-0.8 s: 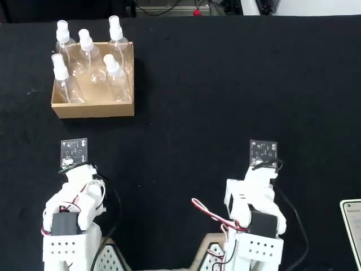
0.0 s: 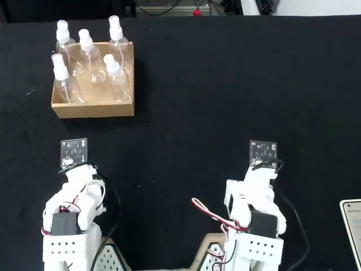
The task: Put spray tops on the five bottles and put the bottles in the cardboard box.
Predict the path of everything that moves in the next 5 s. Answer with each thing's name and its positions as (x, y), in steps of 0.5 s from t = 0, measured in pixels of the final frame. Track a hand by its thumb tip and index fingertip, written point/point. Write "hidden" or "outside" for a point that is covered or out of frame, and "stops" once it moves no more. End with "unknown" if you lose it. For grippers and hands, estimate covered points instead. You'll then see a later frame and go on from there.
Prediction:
human hand: outside outside outside outside outside outside outside (342, 269)/(345, 266) (350, 266)/(350, 262) outside outside

